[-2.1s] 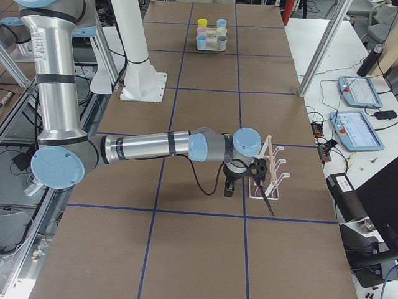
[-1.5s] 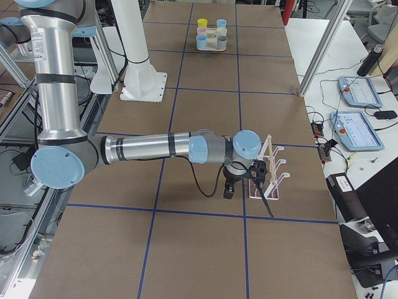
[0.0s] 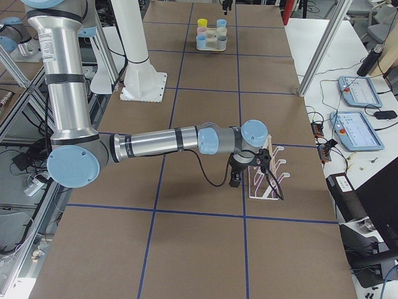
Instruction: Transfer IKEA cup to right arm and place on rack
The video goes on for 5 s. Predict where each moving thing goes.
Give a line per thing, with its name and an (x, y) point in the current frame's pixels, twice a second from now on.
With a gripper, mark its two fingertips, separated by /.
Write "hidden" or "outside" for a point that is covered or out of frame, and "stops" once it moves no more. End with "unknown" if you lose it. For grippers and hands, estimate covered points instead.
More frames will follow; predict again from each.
light blue cup: (221, 24) (221, 24) (221, 24) (221, 24) (225, 19) (230, 14) (234, 11) (233, 25) (232, 39) (234, 38) (236, 36)
robot's left gripper: (229, 11)/(225, 15) (226, 17)/(222, 21) (223, 21)/(219, 24) (221, 24)/(220, 25) (224, 16)/(224, 16) outside (234, 10)/(234, 10) (231, 31)/(231, 31) (231, 40)/(231, 40) (234, 39)/(234, 39) (238, 36)/(238, 36)
robot's right gripper: (232, 164)/(231, 183) (231, 162)/(231, 181) (231, 162)/(231, 181) (231, 160)/(231, 179) (232, 157)/(233, 176) (234, 146)/(236, 163) (235, 115)/(236, 131) (228, 77)/(229, 91) (227, 57)/(224, 71) (236, 48)/(226, 60) (237, 44)/(226, 54)

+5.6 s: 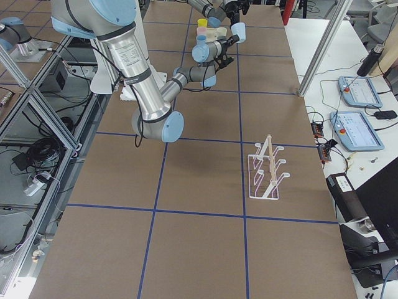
light blue cup: (238, 32) (234, 35) (232, 36) (230, 36) (230, 38) (232, 42) (234, 46) (233, 66) (232, 90) (238, 106) (245, 121)
robot's left gripper: (236, 36)/(236, 35) (232, 39)/(232, 38) (228, 41)/(228, 41) (227, 41)/(227, 41) (227, 41)/(227, 41) (227, 43)/(228, 40) (226, 44)/(229, 37) stops
robot's right gripper: (238, 39)/(226, 48) (238, 40)/(227, 48) (238, 40)/(227, 49) (238, 40)/(227, 49) (237, 41)/(229, 47) (236, 41)/(228, 47) (239, 45)/(231, 52) (240, 68)/(234, 77) (238, 85)/(235, 96) (247, 105)/(247, 116) (255, 118)/(255, 129)

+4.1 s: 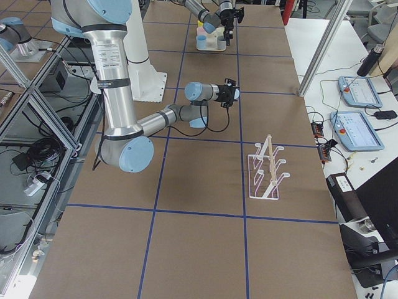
light blue cup: (232, 93) (239, 108) (246, 123) (250, 133) (251, 137) (252, 141) (254, 144) (254, 146) (254, 149) stops
robot's right gripper: (238, 88)/(236, 99) (249, 107)/(249, 118) (256, 119)/(256, 130) (257, 124)/(257, 135) (258, 130)/(258, 141) (259, 132)/(259, 143) (261, 135)/(261, 146) (263, 137)/(262, 148) (263, 140)/(263, 151) (263, 137)/(262, 151) (259, 129)/(259, 144)

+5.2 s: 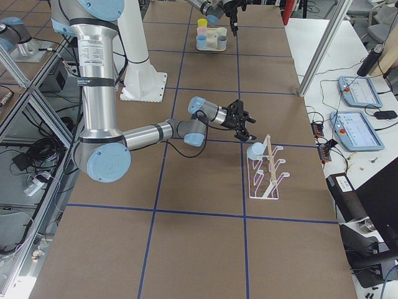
yellow cup: (202, 24) (202, 24) (202, 24) (202, 24) (202, 24) (202, 24) (202, 24) (202, 24) (202, 24) (205, 20) (214, 13)
robot's left gripper: (235, 36)/(235, 31) (236, 27)/(234, 24) (235, 19)/(232, 19) (223, 17)/(221, 19) (208, 13)/(206, 16) (202, 14)/(201, 17) (204, 16)/(202, 19) (202, 19)/(201, 22) (201, 22)/(201, 22) (202, 18)/(202, 18) (217, 8)/(217, 8)
robot's right gripper: (255, 123)/(256, 138) (246, 107)/(247, 122) (238, 92)/(238, 107) (236, 86)/(237, 100) (236, 83)/(235, 97) (235, 84)/(234, 98) (234, 84)/(233, 98) (234, 84)/(232, 98) (234, 84)/(232, 98) (234, 81)/(233, 95) (231, 75)/(230, 90)

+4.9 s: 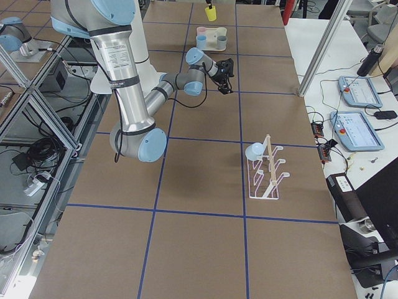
yellow cup: (211, 13) (227, 13) (238, 17) (238, 23) (234, 20) (231, 18) stops
robot's left gripper: (213, 9)/(213, 9) (233, 8)/(233, 8) (237, 13)/(237, 13) (236, 23)/(236, 23) (232, 24)/(232, 24) (226, 24)/(227, 23) stops
robot's right gripper: (232, 76)/(231, 91) (226, 63)/(224, 79) (226, 42)/(221, 57) (229, 30)/(223, 46) (242, 30)/(234, 46) (248, 27)/(239, 43) (247, 21)/(237, 37) (246, 20)/(236, 35) (246, 19)/(235, 35) (243, 19)/(233, 35) (241, 19)/(231, 34)

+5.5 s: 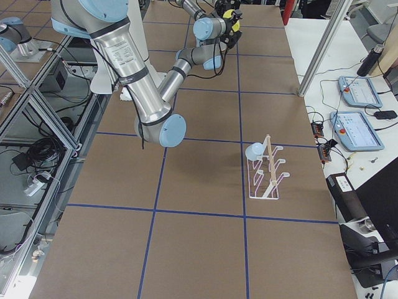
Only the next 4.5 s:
yellow cup: (231, 21) (231, 21) (231, 21) (231, 21) (230, 21) (235, 28) (239, 35) (246, 64) (254, 99) (260, 123)
robot's left gripper: (229, 25)/(229, 25) (229, 25)/(229, 25) (229, 25)/(229, 25) (229, 25)/(229, 24) (228, 28)/(230, 20) (227, 29)/(230, 17) (230, 28)/(233, 16) (232, 28)/(235, 17) (232, 30)/(236, 19) (233, 32)/(236, 21)
robot's right gripper: (240, 18)/(230, 33) (239, 19)/(229, 34) (238, 19)/(229, 34) (238, 19)/(230, 32) (237, 20)/(230, 31) (239, 21)/(231, 32) (246, 32)/(240, 44) (261, 61)/(258, 75) (267, 98)/(267, 110) (262, 128)/(262, 140)

